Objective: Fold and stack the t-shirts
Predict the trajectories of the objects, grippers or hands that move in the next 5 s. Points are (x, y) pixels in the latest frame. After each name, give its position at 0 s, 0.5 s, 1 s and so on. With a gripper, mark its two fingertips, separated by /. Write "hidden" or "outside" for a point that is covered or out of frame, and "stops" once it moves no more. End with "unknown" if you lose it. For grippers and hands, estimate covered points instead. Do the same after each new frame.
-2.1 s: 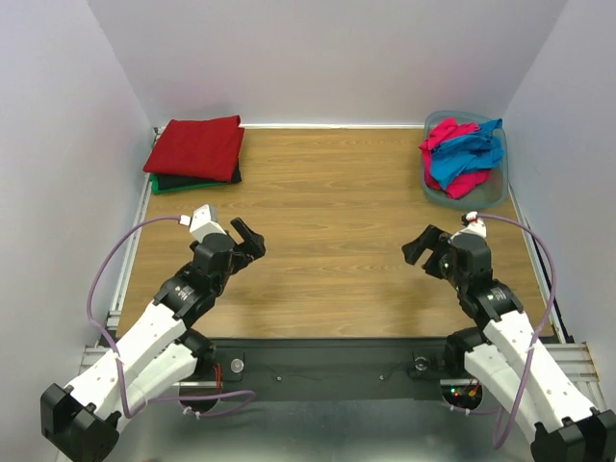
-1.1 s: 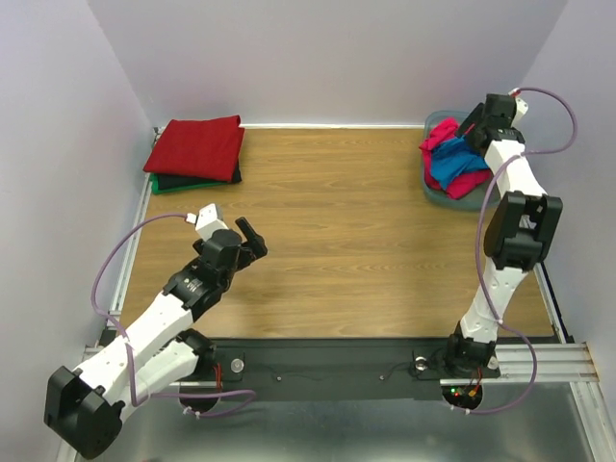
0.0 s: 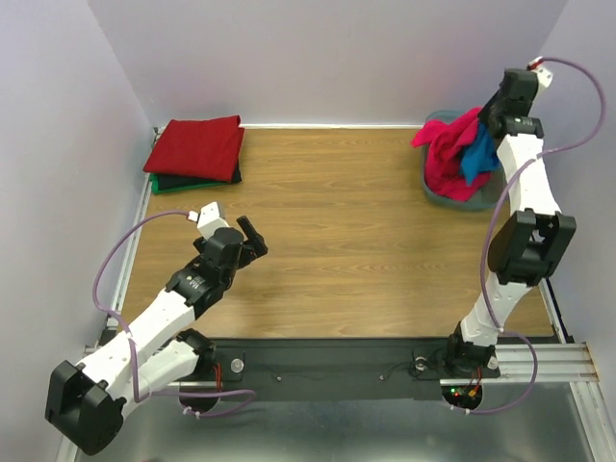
blue t-shirt: (478, 152) (475, 155) (464, 163) (463, 165) (464, 164) (493, 127) (424, 120) (317, 201) (324, 248) stops
robot's left gripper: (232, 250)/(260, 237) (232, 248)/(260, 236) (233, 249)/(261, 237) (235, 248)/(264, 236) (238, 247)/(267, 236) (240, 243)/(268, 231) (238, 237)/(265, 225) (227, 255)/(252, 237) (235, 265)/(261, 249) (250, 283)/(274, 270) (271, 275)/(271, 275)
robot's right gripper: (491, 113)/(491, 113) (493, 98)/(493, 98) (447, 146)/(473, 158) (477, 144)/(496, 162) (465, 154)/(466, 155) (523, 100)/(524, 101) (447, 53)/(449, 53) (377, 176)/(407, 181) (394, 224)/(425, 233) (352, 232)/(383, 232) (356, 215)/(365, 214)

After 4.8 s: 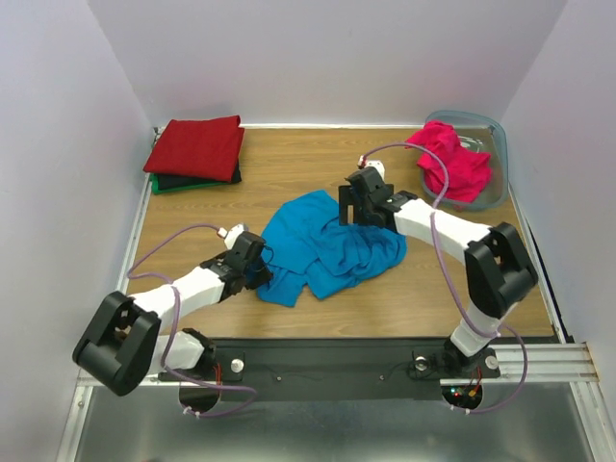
blue t-shirt: (326, 248) (326, 248) (354, 202) (373, 220) (345, 239) (345, 237) (345, 237) (336, 234) (328, 213) (341, 195) (352, 228)
robot's left gripper: (269, 276)/(270, 275) (264, 257)/(264, 257) (239, 203)/(239, 203) (210, 183)/(210, 183) (232, 232)/(232, 232) (237, 230)/(237, 230) (239, 232)/(239, 232) (238, 234)/(238, 234) (225, 222)/(225, 222) (176, 198)/(176, 198) (149, 196)/(149, 196)
robot's right gripper: (345, 217)/(376, 216) (369, 209)/(369, 209) (430, 143)/(430, 143) (494, 137)/(494, 137) (398, 186)/(424, 190) (395, 238)/(425, 248) (397, 280)/(420, 290) (400, 256)/(400, 256) (425, 125)/(425, 125) (502, 109)/(502, 109) (551, 111)/(551, 111)

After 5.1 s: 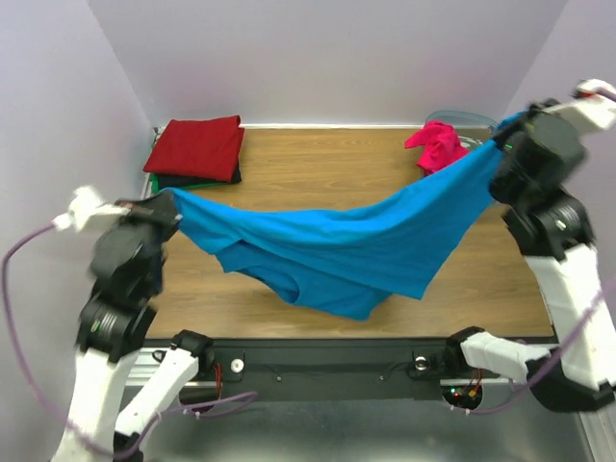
blue t-shirt: (354, 242) (338, 256) stops
robot's left gripper: (173, 188)/(173, 188) (199, 229)/(222, 207) (200, 255)/(220, 235) (211, 251)/(222, 239) (216, 245)/(216, 245) (212, 237)/(212, 237) stops
robot's right gripper: (519, 109)/(519, 109) (395, 166)/(426, 170) (411, 187)/(443, 200) (410, 228)/(440, 241) (407, 238)/(437, 251) (396, 264)/(419, 272) (386, 270)/(402, 276) (389, 274)/(399, 278) (389, 269)/(389, 269) (391, 261)/(394, 263) (387, 274)/(401, 278)

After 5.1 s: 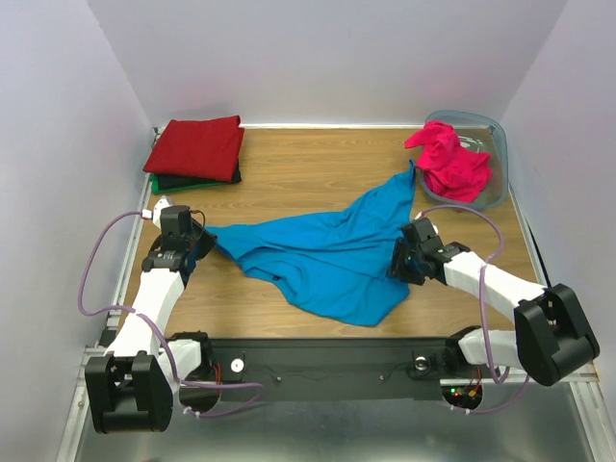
blue t-shirt: (337, 256) (336, 256) (333, 256) (332, 258) (330, 251) (332, 241) (329, 275) (327, 282) (326, 279) (328, 275) (331, 272)
robot's left gripper: (213, 237)/(213, 237) (213, 237)/(213, 237) (212, 237)/(212, 237) (210, 237)/(210, 237) (208, 228)/(208, 228) (173, 179)/(173, 179) (216, 237)/(216, 237) stops
robot's right gripper: (387, 274)/(401, 279) (388, 275)/(390, 275) (394, 253)/(394, 253) (416, 263)/(416, 263) (428, 238)/(428, 238) (474, 212)/(474, 212) (408, 252)/(421, 255) (373, 247)/(405, 240) (383, 258)/(411, 246) (393, 220)/(423, 219) (380, 205)/(410, 211)

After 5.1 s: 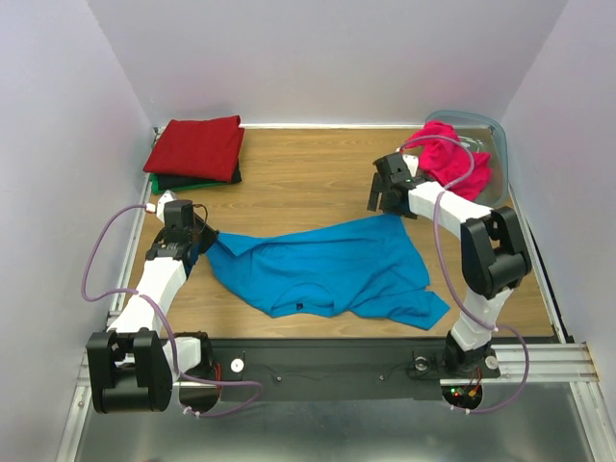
blue t-shirt: (331, 271) (331, 271) (329, 259) (329, 154) (303, 237) (305, 283) (326, 275) (326, 253) (314, 212) (304, 235) (301, 276)
robot's left gripper: (214, 233)/(214, 233) (214, 233)/(214, 233) (211, 221)/(211, 221) (156, 146)/(156, 146) (50, 178)/(50, 178) (93, 158)/(93, 158) (224, 178)/(224, 178) (235, 159)/(235, 159) (177, 141)/(177, 141) (88, 183)/(88, 183) (153, 131)/(153, 131)
robot's right gripper: (378, 208)/(406, 214) (384, 215)/(400, 220) (399, 198)/(399, 198) (493, 108)/(493, 108) (567, 117)/(567, 117) (533, 144)/(533, 144) (423, 189)/(423, 189) (424, 170)/(424, 170) (471, 158)/(471, 158) (509, 170)/(509, 170) (486, 166)/(486, 166)

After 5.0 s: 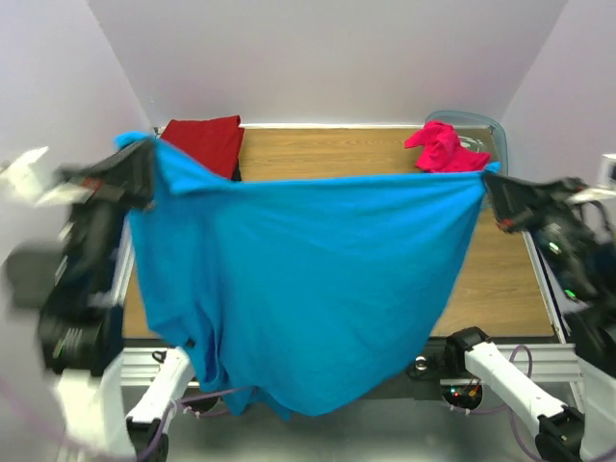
blue t-shirt: (301, 276) (311, 271) (320, 266) (329, 262) (330, 267) (330, 269) (330, 269) (329, 269) (322, 267) (317, 266) (317, 266)
robot's left gripper: (154, 131)/(154, 131) (243, 164)/(243, 164) (249, 162)/(249, 162) (249, 191)/(249, 191) (252, 240)/(252, 240) (249, 264)/(268, 251) (248, 240)/(273, 223) (250, 219)/(273, 203) (236, 216)/(256, 199) (230, 218)/(252, 201) (236, 216)/(261, 201)
robot's right gripper: (486, 166)/(486, 166) (425, 189)/(425, 189) (424, 174)/(424, 174) (426, 173)/(426, 173) (430, 180)/(430, 180) (429, 214)/(438, 218) (409, 196)/(438, 208) (388, 199)/(416, 206) (398, 197)/(426, 206) (386, 187)/(414, 194) (368, 192)/(397, 196)

